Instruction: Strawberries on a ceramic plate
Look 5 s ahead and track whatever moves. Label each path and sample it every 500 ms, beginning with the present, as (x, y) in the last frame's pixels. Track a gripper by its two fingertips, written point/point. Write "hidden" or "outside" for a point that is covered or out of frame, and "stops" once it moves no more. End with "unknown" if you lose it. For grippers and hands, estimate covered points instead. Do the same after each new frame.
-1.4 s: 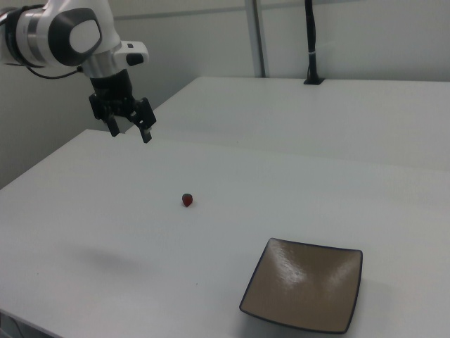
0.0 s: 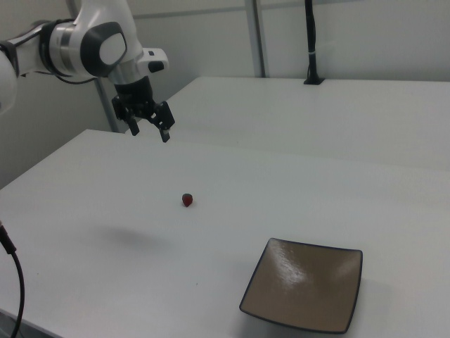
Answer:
small red strawberry: (187, 200) (187, 200) (187, 200) (187, 200) (187, 200) (187, 200) (187, 200) (183, 187) (173, 162) (180, 163) (195, 176)
gripper: (166, 140)/(138, 134) (176, 153)/(149, 147) (188, 168)/(163, 162) (194, 181)/(168, 178) (199, 194)/(173, 193) (200, 197)/(175, 196) (194, 199)/(184, 198) (193, 193)/(185, 192) (183, 165)/(174, 164) (156, 141)/(146, 139) (160, 153)/(148, 151)

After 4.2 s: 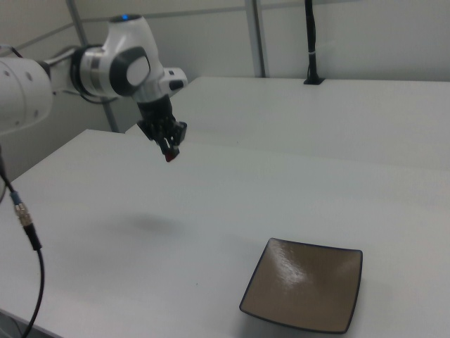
small red strawberry: (169, 155) (185, 167) (200, 179) (222, 199) (259, 235) (291, 267) (303, 280) (307, 284) stops
gripper: (175, 153)/(166, 152) (149, 143)/(138, 141) (178, 164)/(166, 162) (239, 201)/(226, 198) (280, 236)/(267, 234) (305, 269)/(292, 267) (314, 281)/(301, 278) (330, 271)/(289, 264) (266, 172)/(229, 167) (176, 136)/(143, 130) (163, 142)/(131, 138)

